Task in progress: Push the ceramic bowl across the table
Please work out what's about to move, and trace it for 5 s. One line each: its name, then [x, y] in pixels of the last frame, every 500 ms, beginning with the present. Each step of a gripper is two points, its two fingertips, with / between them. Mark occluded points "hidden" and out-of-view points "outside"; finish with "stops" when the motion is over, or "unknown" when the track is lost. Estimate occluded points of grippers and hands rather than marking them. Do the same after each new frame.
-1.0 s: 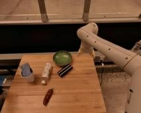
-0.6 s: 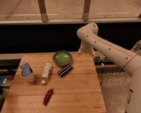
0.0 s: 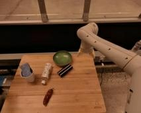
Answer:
green ceramic bowl: [63, 59] [63, 59] [63, 59] [63, 59] [63, 59] [63, 59] [63, 59] [63, 59] [62, 59] [61, 59] [57, 59]
robot's right gripper: [78, 57]/[92, 58] [78, 57]/[92, 58] [82, 57]/[89, 58] [85, 57]/[86, 57] [84, 52]/[85, 52] [80, 53]/[81, 53] [80, 53]/[81, 53] [78, 56]/[78, 56] [76, 59]/[77, 59] [73, 61]/[73, 61] [69, 60]/[70, 60]

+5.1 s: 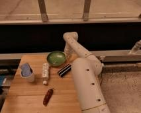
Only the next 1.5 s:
green ceramic bowl: [56, 59] [53, 59] [50, 59] [48, 59]
robot's right gripper: [68, 60]/[68, 60] [62, 60]/[62, 60] [57, 61]/[58, 61] [63, 59]/[68, 58]

